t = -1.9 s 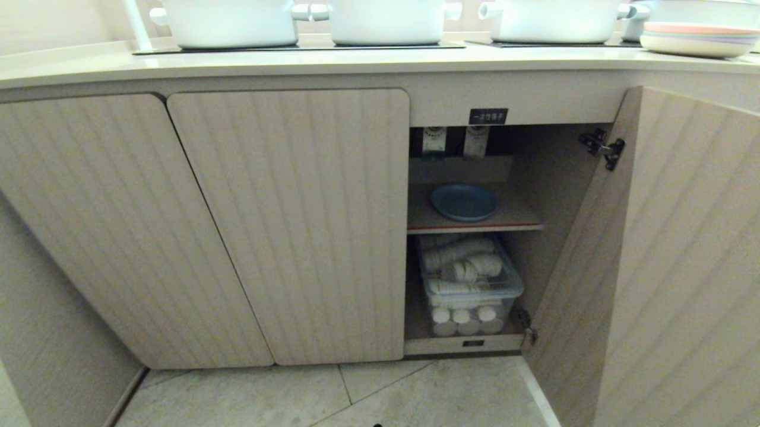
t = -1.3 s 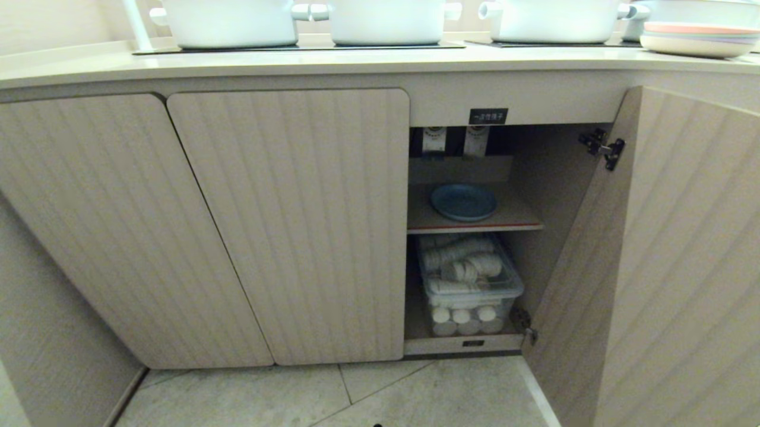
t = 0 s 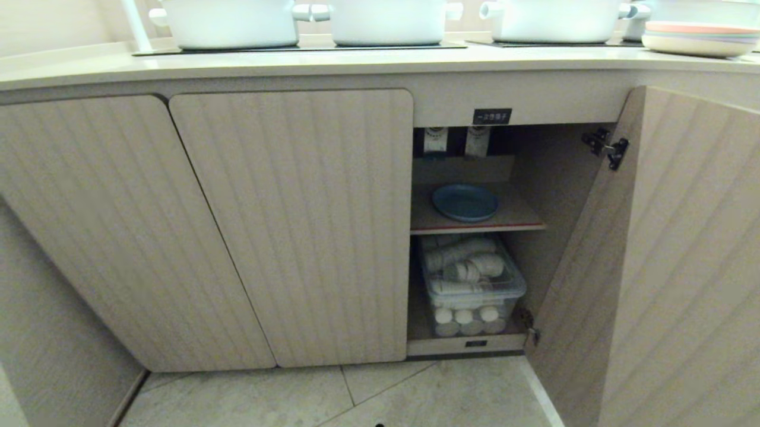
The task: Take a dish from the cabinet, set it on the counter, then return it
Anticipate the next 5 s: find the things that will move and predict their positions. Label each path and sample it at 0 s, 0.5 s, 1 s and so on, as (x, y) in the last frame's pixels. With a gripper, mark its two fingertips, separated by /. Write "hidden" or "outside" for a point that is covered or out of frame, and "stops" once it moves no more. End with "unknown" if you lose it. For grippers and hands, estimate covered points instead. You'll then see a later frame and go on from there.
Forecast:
blue plate: (464, 203) (478, 203) (479, 203) (479, 203) (484, 215) (496, 235) (502, 246) stops

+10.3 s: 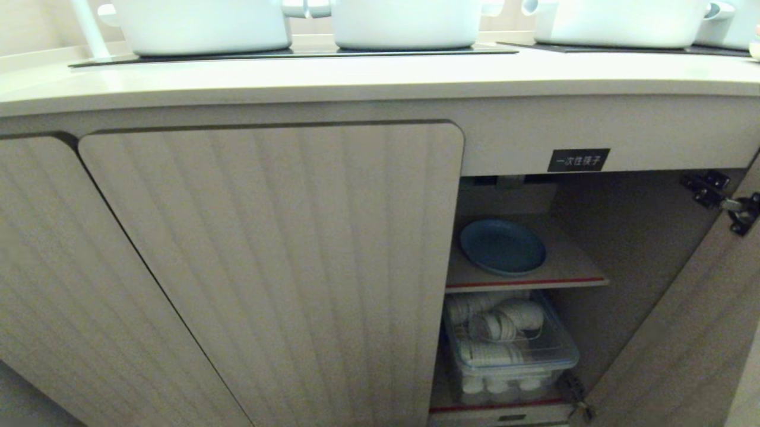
robot's right gripper: outside outside (741, 397)/(743, 395) (655, 336)/(657, 335) (607, 287)/(609, 286) (580, 271)/(581, 271) (564, 259)/(566, 259) (556, 252)/(558, 252) (553, 243)/(555, 243) (554, 240)/(556, 240) (558, 230)/(560, 230)

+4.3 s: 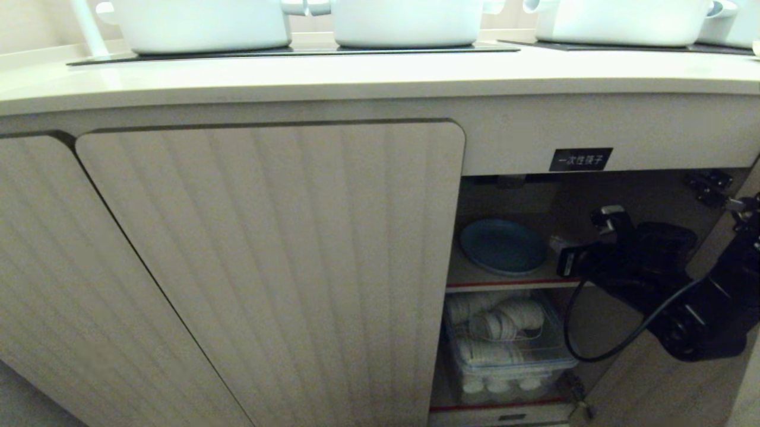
robot's right gripper: (553, 242)/(555, 242) (555, 235)/(556, 235) (554, 228)/(572, 228) (548, 226)/(582, 226) (547, 228)/(588, 228) (545, 231)/(588, 232) (540, 238)/(584, 238) (537, 239)/(580, 240) (533, 244)/(576, 244) stops

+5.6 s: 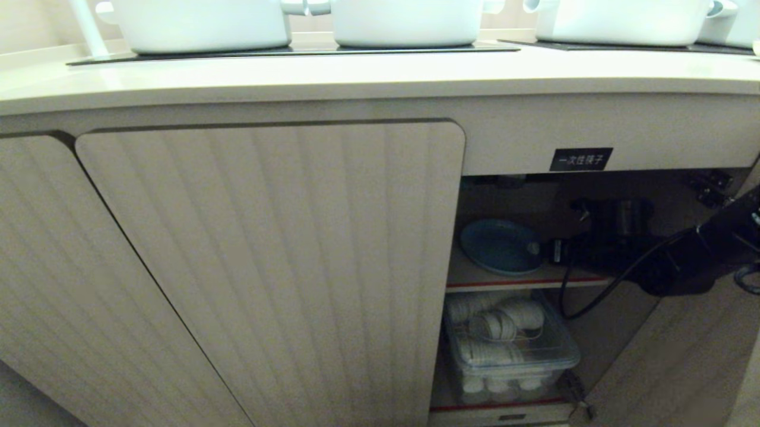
robot's right gripper: (529, 248)/(571, 249) (526, 249)/(568, 251) (527, 251)/(568, 254) (526, 253)/(567, 256) (522, 247)/(562, 252) (521, 250)/(561, 255) (519, 251)/(560, 254) (520, 251)/(560, 254) (519, 252)/(560, 254) (514, 252)/(554, 254) (514, 253)/(553, 254)

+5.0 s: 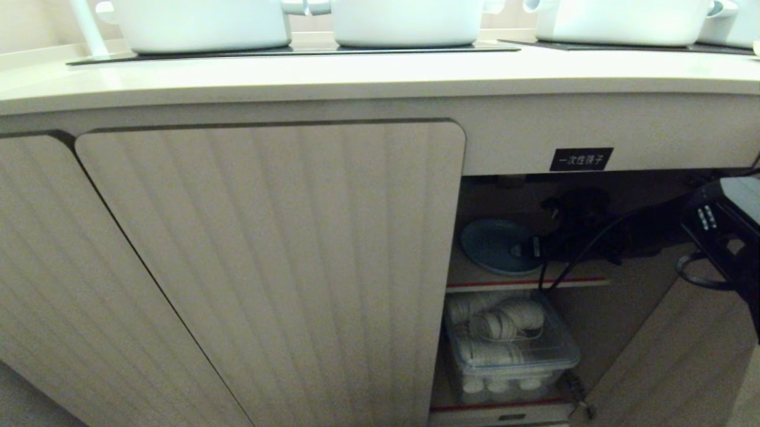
robot's right gripper: (514, 253)/(553, 254) (515, 258)/(554, 256) (515, 259)/(554, 257) (515, 257)/(554, 255) (515, 261)/(554, 259) (515, 262)/(554, 260) (516, 263)/(552, 260) (528, 262)/(541, 261) (529, 262)/(536, 261) stops

